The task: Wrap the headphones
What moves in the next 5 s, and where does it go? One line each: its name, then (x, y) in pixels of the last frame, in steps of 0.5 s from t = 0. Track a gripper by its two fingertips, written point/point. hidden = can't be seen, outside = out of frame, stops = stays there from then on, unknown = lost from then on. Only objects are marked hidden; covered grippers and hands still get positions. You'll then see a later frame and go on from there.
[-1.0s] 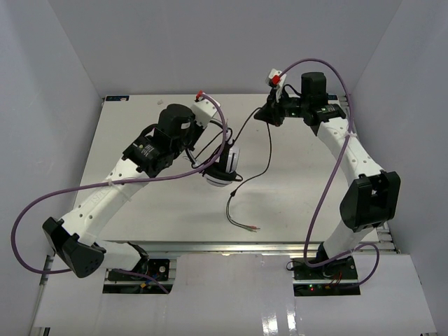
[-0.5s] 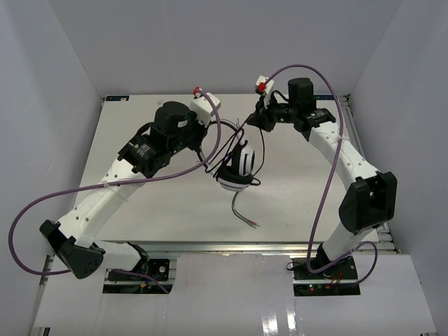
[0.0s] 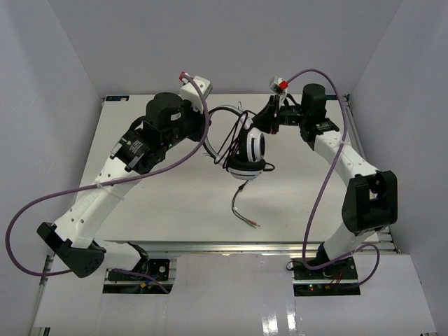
black and white wired headphones: (239, 146) (262, 91) (255, 74) (231, 71) (226, 124) (228, 155) (235, 156) (236, 139) (238, 131) (224, 127) (217, 151)
robot's left gripper: (211, 121)/(211, 121) (225, 71)/(225, 71) (221, 57)/(221, 57) (180, 61)/(180, 61) (193, 119)/(193, 119) (197, 136)/(197, 136) (211, 137)/(211, 137) (209, 134)/(209, 134) (208, 128)/(208, 128) (199, 135)/(199, 135) (193, 168)/(193, 168)
robot's right gripper: (246, 125)/(246, 124) (234, 140)/(234, 136) (225, 153)/(224, 151) (218, 161)/(218, 161) (241, 130)/(241, 129) (255, 120)/(256, 118) (237, 151)/(237, 148) (236, 162)/(235, 158) (235, 161)/(234, 160) (235, 162)/(234, 162) (233, 172)/(233, 172)

